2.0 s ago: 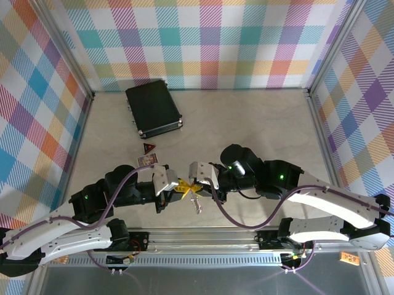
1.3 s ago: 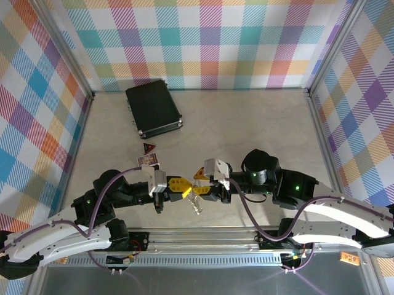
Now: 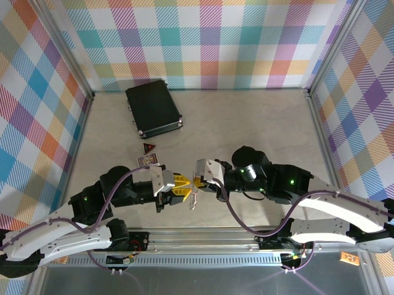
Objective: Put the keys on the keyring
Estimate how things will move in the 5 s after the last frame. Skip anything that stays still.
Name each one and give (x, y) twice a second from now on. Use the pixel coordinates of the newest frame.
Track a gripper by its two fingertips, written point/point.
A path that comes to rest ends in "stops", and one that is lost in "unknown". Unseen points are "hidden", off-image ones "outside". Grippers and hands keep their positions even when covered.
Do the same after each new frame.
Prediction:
robot's left gripper: (190, 183)/(192, 190) (192, 184)/(193, 188) (192, 184)/(192, 188) (191, 183)/(192, 190) (191, 180)/(193, 187) (193, 184)/(194, 187) (194, 186)/(194, 186) stops
robot's right gripper: (194, 182)/(195, 182) (195, 184)/(195, 184) (194, 185)/(194, 185) (194, 186)/(194, 186) (194, 189)/(194, 189) (196, 189)/(196, 189) (196, 189)/(196, 189) (199, 190)/(200, 183) (200, 191)/(201, 181) (198, 189)/(199, 182) (198, 183)/(198, 183)

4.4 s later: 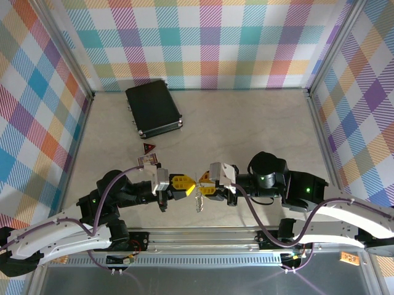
large metal keyring: (198, 194) (197, 193) (196, 193) (196, 193) (195, 191) (193, 189) (190, 186) (189, 186) (194, 191) (197, 194) (198, 195)
robot's right gripper: (199, 189)/(200, 182) (198, 183)/(198, 183) (196, 181)/(196, 181) (195, 183)/(195, 183) (195, 187)/(196, 180) (199, 187)/(200, 181) (198, 185)/(198, 185) (201, 190)/(202, 181) (204, 188)/(205, 178) (200, 189)/(200, 183) (198, 188)/(198, 188)

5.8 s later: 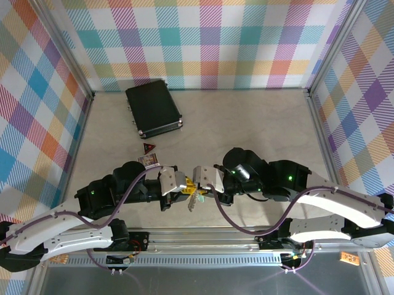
large metal keyring: (194, 196) (197, 198) (193, 195) (193, 194) (195, 196) (198, 199) (199, 200) stops

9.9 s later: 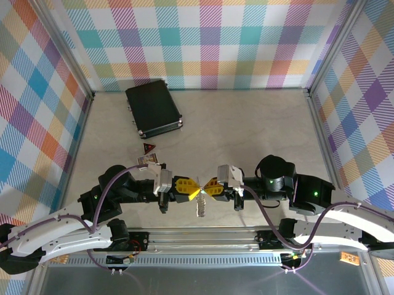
large metal keyring: (200, 199) (190, 197) (206, 200) (199, 197) (198, 199) (199, 199) (198, 199) (197, 199) stops
robot's left gripper: (199, 188)/(199, 188) (201, 189)/(201, 189) (201, 189)/(201, 190) (200, 189)/(200, 190) (197, 189)/(197, 190) (198, 190)/(198, 190) (197, 189)/(197, 190) (195, 189)/(195, 189) (194, 184)/(194, 185) stops
robot's right gripper: (205, 190)/(205, 189) (202, 191)/(202, 191) (206, 195)/(207, 188) (202, 198)/(203, 190) (201, 195)/(201, 194) (201, 195)/(201, 194) (203, 193)/(203, 193) (202, 190)/(202, 190) (201, 186)/(202, 185) stops

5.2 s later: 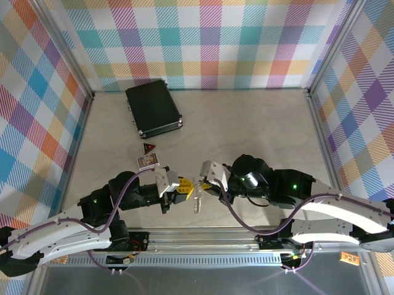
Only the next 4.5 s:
large metal keyring: (197, 196) (202, 190) (208, 184) (200, 173) (195, 162) (187, 154) (186, 155) (190, 162) (192, 169) (194, 177)
robot's left gripper: (192, 185)/(193, 188) (181, 171)/(193, 195) (171, 171)/(187, 190) (169, 174)/(184, 192) (166, 176)/(181, 194) stops
robot's right gripper: (203, 184)/(203, 183) (204, 178)/(204, 178) (206, 175)/(207, 175) (203, 165)/(204, 165) (196, 156)/(197, 156) (187, 144)/(188, 144) (187, 147)/(187, 146) (196, 158)/(196, 158) (206, 176)/(206, 176) (208, 188)/(208, 188)

